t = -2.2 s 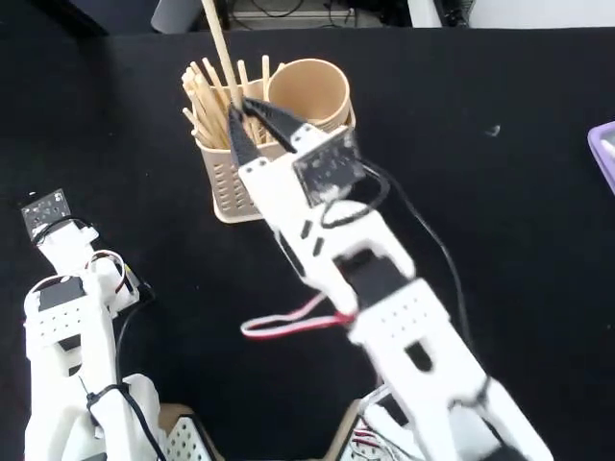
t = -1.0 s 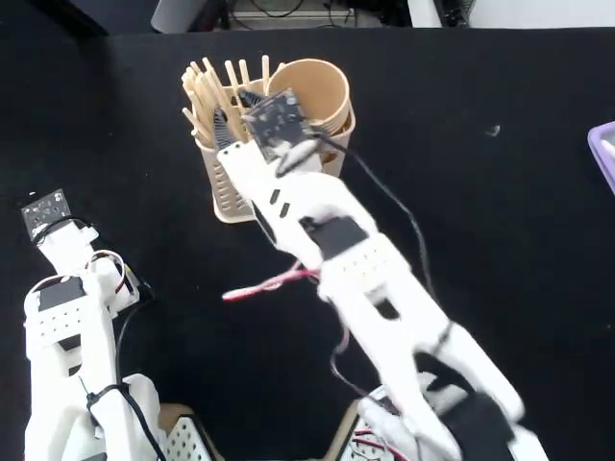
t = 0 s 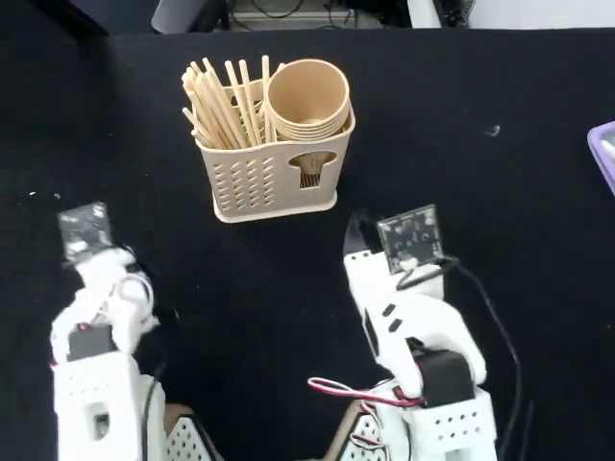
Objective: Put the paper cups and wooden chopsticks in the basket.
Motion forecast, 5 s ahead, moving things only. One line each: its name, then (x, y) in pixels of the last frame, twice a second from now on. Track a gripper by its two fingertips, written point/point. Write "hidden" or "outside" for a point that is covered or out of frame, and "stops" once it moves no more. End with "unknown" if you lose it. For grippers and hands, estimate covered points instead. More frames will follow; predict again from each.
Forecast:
left gripper: (117, 279)/(125, 276) (136, 297)/(144, 297) (146, 304)/(154, 304) (150, 310)/(157, 310) (151, 310)/(159, 311) (152, 310)/(160, 311) (141, 309)/(148, 309) stops
right gripper: (354, 214)/(362, 211) (356, 258)/(365, 256) (369, 279)/(378, 278) (386, 294)/(394, 294) (387, 301)/(395, 301) (388, 308)/(396, 309) stops

